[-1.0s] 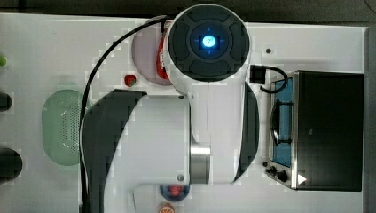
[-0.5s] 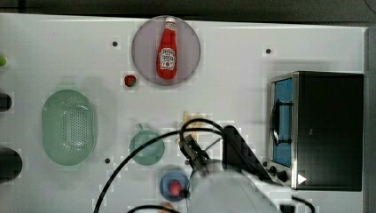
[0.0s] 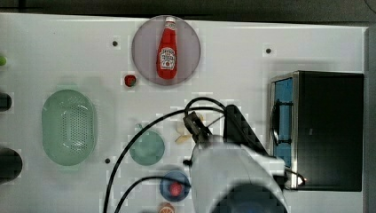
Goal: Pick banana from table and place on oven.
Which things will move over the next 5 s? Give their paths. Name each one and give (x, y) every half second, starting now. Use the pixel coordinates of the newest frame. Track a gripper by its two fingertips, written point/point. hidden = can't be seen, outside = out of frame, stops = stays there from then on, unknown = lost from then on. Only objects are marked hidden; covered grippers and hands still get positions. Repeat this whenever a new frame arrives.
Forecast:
peeled toy banana: (189, 128) (189, 128) hidden (189, 128) hidden hidden hidden hidden (318, 117) hidden hidden
gripper: (219, 157)/(197, 123) (204, 148)/(188, 125) (198, 142)/(182, 121) (196, 136)/(182, 117) (191, 135)/(182, 124) (190, 133)/(183, 125) (199, 110)/(191, 99) (266, 110)/(258, 94) (339, 134)/(330, 122) (344, 151)/(328, 134) (347, 139)/(322, 116)

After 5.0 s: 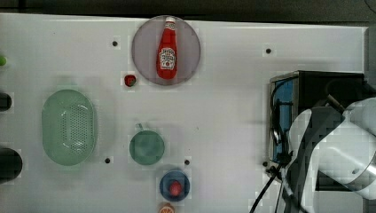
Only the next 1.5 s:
gripper: (347, 136)/(322, 114) (283, 123)/(256, 95) (208, 132)/(182, 96) (225, 160)/(203, 122)

